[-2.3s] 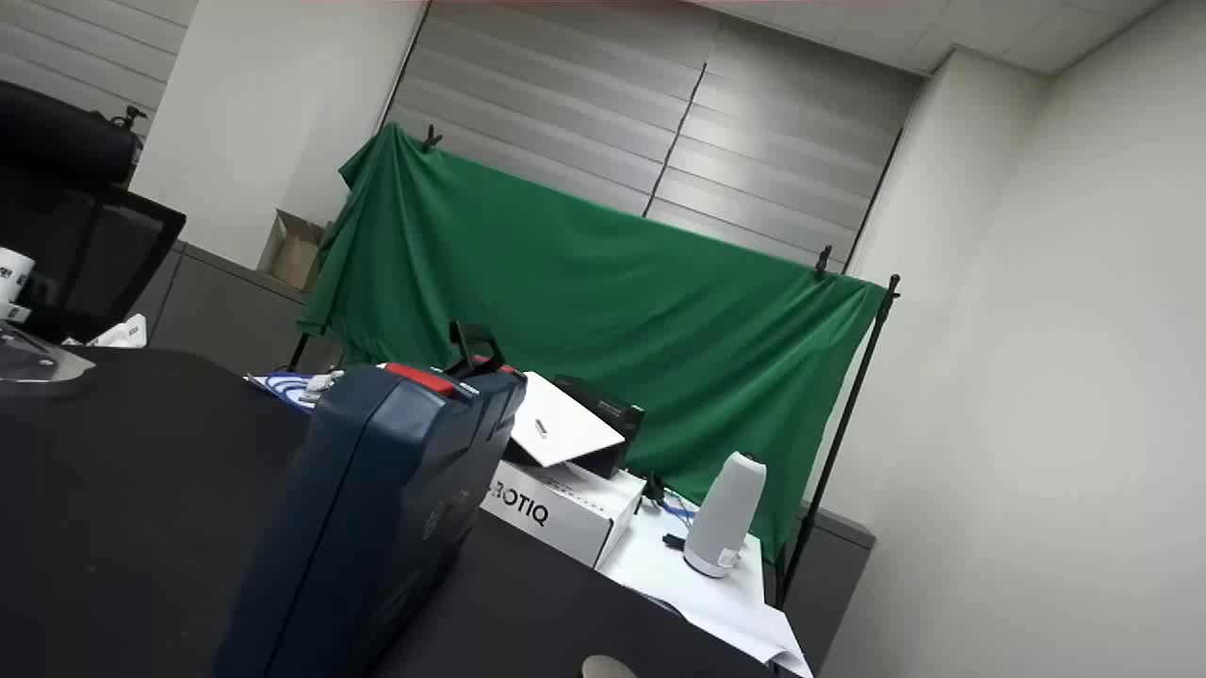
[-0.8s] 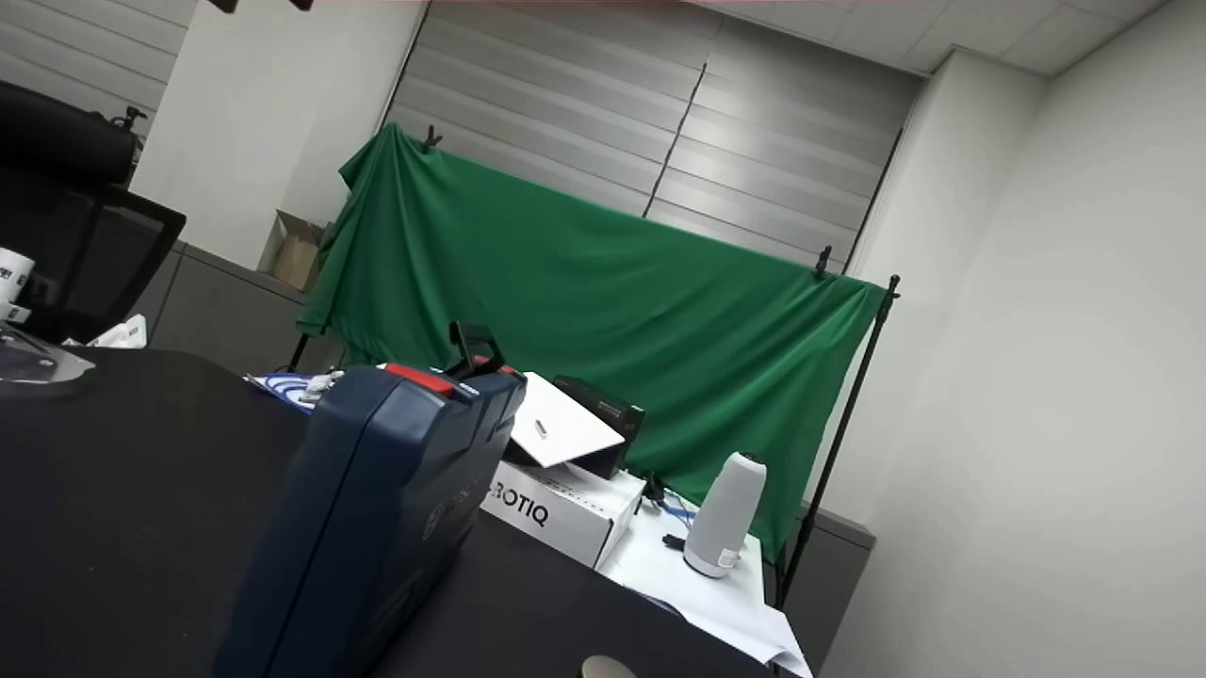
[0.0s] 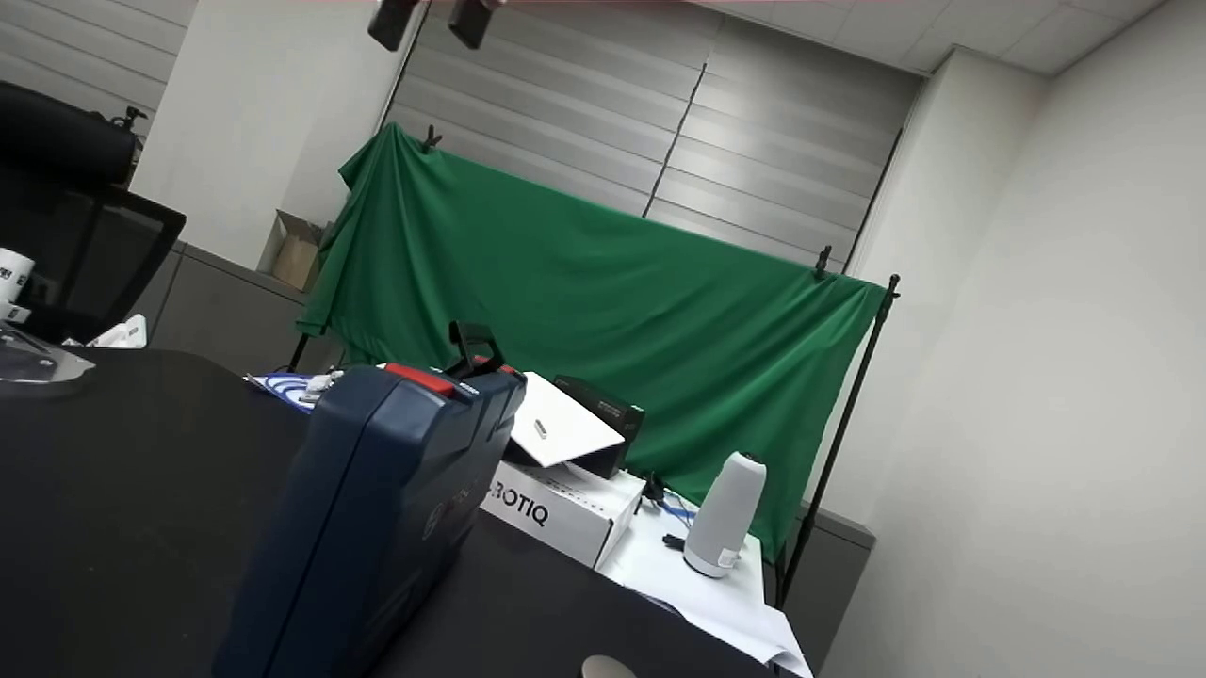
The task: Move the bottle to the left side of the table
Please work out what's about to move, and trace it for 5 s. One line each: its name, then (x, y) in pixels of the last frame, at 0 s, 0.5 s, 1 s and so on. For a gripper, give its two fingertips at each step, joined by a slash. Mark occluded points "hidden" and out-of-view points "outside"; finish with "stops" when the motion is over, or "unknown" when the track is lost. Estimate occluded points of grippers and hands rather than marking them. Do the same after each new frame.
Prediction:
gripper: (468, 42)/(392, 45) (625, 147)/(541, 142) (724, 246)/(638, 233) (732, 251)/(647, 238) (738, 253)/(653, 240) (755, 322)/(687, 303) (762, 447)/(704, 428) (736, 519)/(690, 482) (714, 567)/(673, 518) (705, 582)/(664, 531) (700, 596)/(660, 543)

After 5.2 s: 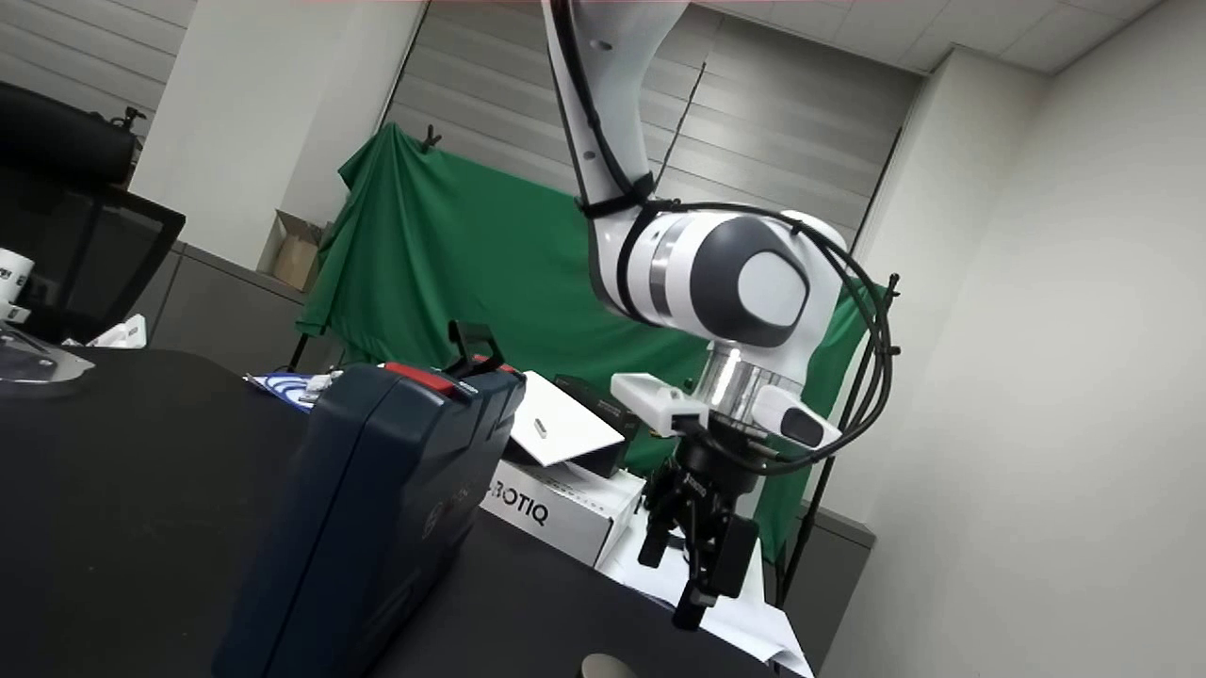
dark brown pill bottle: (605, 672) (605, 672) (605, 672) (605, 672) (605, 672) (607, 666) (619, 613) (633, 503) (611, 418) (590, 333) (527, 304)
gripper: (686, 625)/(651, 568) outside/(628, 630) outside/(629, 659) outside/(621, 675) outside outside/(600, 676) (633, 609)/(625, 575) (655, 481)/(638, 455) (656, 386)/(635, 364) (616, 323)/(599, 297) (554, 276)/(540, 242)

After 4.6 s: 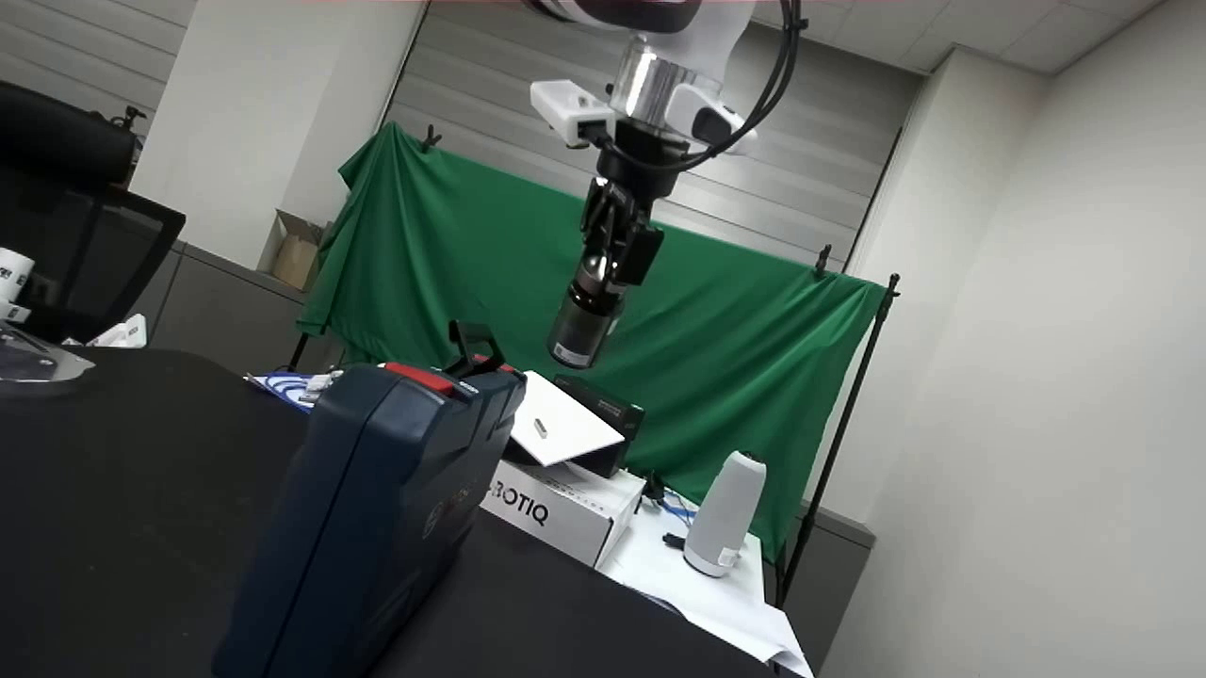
dark brown pill bottle: (586, 316) (513, 301) (439, 285) (326, 318) (252, 360) (237, 382) (243, 391) (229, 431) (207, 483) (193, 499) (180, 505)
black tool case handle: (475, 348) (460, 351) (445, 354) stops
gripper: (604, 312)/(588, 284) (540, 271)/(527, 236) (465, 280)/(449, 241) (341, 315)/(321, 272) (264, 371)/(233, 330) (265, 374)/(234, 333) (279, 379)/(235, 345) (260, 423)/(204, 395) (254, 466)/(189, 442) (243, 480)/(179, 455) (240, 481)/(176, 457)

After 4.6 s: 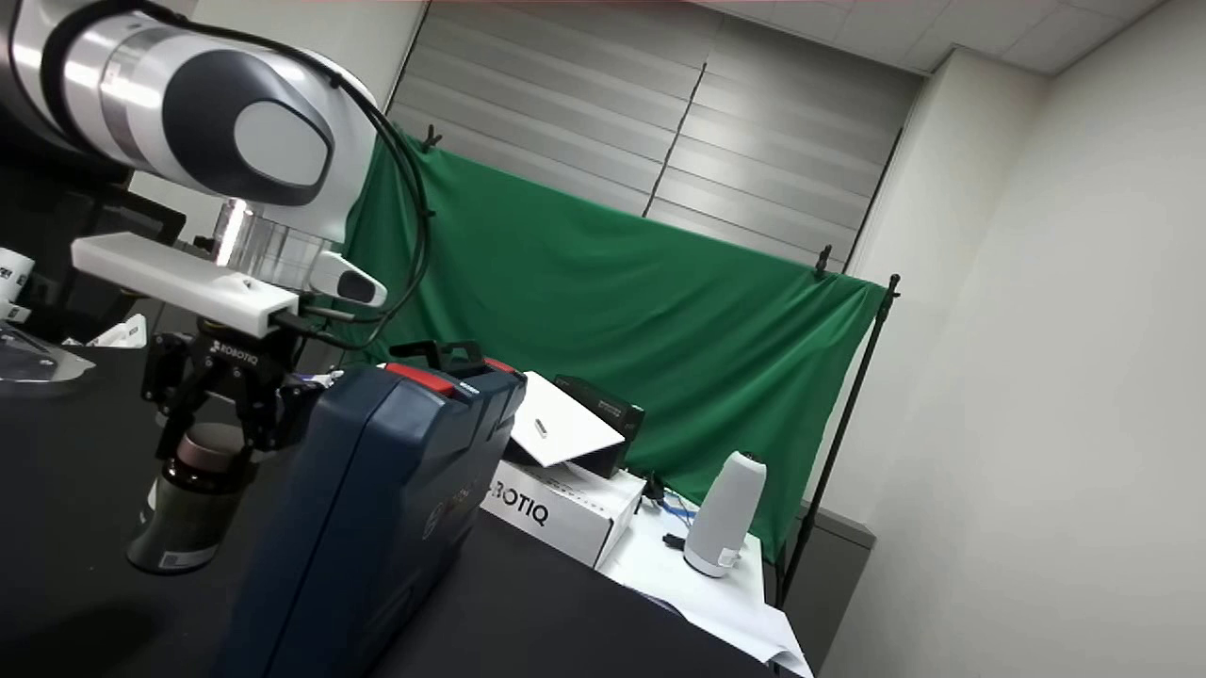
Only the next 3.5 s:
dark brown pill bottle: (190, 501) (177, 506) (163, 511) (151, 517) (154, 531) (156, 545) stops
gripper: (240, 481)/(176, 456) (240, 481)/(176, 457) (220, 474)/(153, 451) (199, 499)/(130, 476) (194, 522)/(121, 502) (210, 521)/(133, 508) (210, 511)/(103, 490) (254, 430)/(152, 408)

